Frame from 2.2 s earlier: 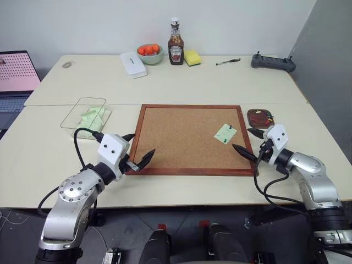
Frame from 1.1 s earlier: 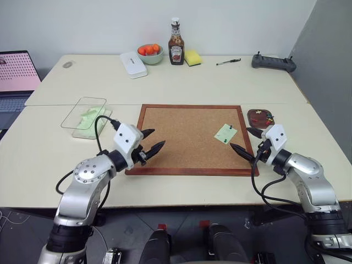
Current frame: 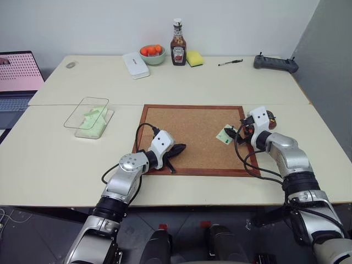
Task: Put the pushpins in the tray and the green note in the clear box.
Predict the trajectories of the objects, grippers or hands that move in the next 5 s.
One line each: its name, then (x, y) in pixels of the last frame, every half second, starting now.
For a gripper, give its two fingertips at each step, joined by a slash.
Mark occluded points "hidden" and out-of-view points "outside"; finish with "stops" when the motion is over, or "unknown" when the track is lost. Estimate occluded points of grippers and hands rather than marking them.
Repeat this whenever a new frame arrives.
blue pushpin: (231, 127) (231, 127) (232, 127) hidden hidden hidden hidden hidden (267, 118) (267, 118) hidden
right gripper: (224, 128)/(239, 123) (229, 127)/(235, 124) (231, 123)/(233, 122) (244, 117)/(246, 116) (261, 118)/(263, 116) (261, 116)/(265, 114) (251, 122)/(261, 116) (232, 139)/(243, 130) (223, 145)/(229, 138) (224, 136)/(225, 135) (228, 124)/(229, 122)

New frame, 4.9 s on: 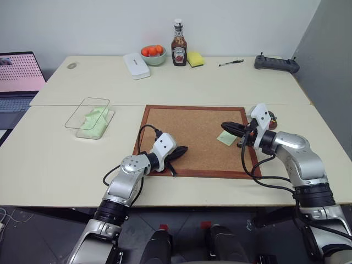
green paper note: (228, 135) (228, 135) (228, 135) (228, 135) (228, 135) (228, 135) (228, 135) (228, 135) (225, 126) (219, 130) (209, 130)
left gripper: (187, 147)/(188, 148) (186, 147)/(187, 148) (186, 148)/(187, 149) (186, 148)/(188, 149) (187, 148)/(188, 149) (187, 148)/(189, 149) (187, 148)/(188, 149) (187, 148)/(188, 149) (187, 143)/(189, 145) (185, 132)/(190, 136) (194, 126)/(203, 129)
right gripper: (221, 125)/(222, 124) (257, 117)/(259, 115) (258, 118)/(264, 115) (257, 119)/(268, 114) (228, 130)/(241, 121) (213, 142)/(223, 132) (216, 139)/(222, 133) (219, 136)/(221, 135) (216, 129)/(218, 126) (211, 136)/(213, 133) (202, 140)/(202, 136)

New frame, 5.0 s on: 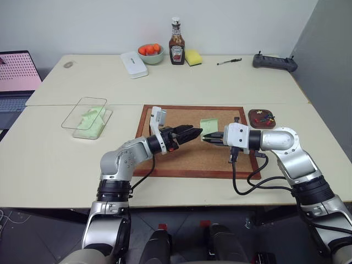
green paper note: (209, 130) (207, 130) (206, 131) (205, 131) (203, 131) (191, 129) (194, 127) (167, 122) (121, 111) (95, 112) (93, 115)
left gripper: (194, 126)/(203, 129) (206, 127)/(210, 128) (209, 127)/(211, 128) (208, 129)/(209, 130) (206, 127)/(207, 128) (193, 124)/(194, 125) (196, 122)/(197, 123) (169, 116)/(170, 117) (124, 104)/(125, 105) (94, 103)/(96, 104) (85, 103)/(88, 103)
right gripper: (202, 140)/(202, 136) (201, 141)/(201, 137) (199, 141)/(199, 137) (198, 141)/(199, 137) (200, 136)/(201, 130) (243, 121)/(244, 117) (254, 123)/(257, 114) (238, 124)/(243, 109) (208, 122)/(216, 101) (185, 129)/(193, 106) (176, 131)/(185, 109)

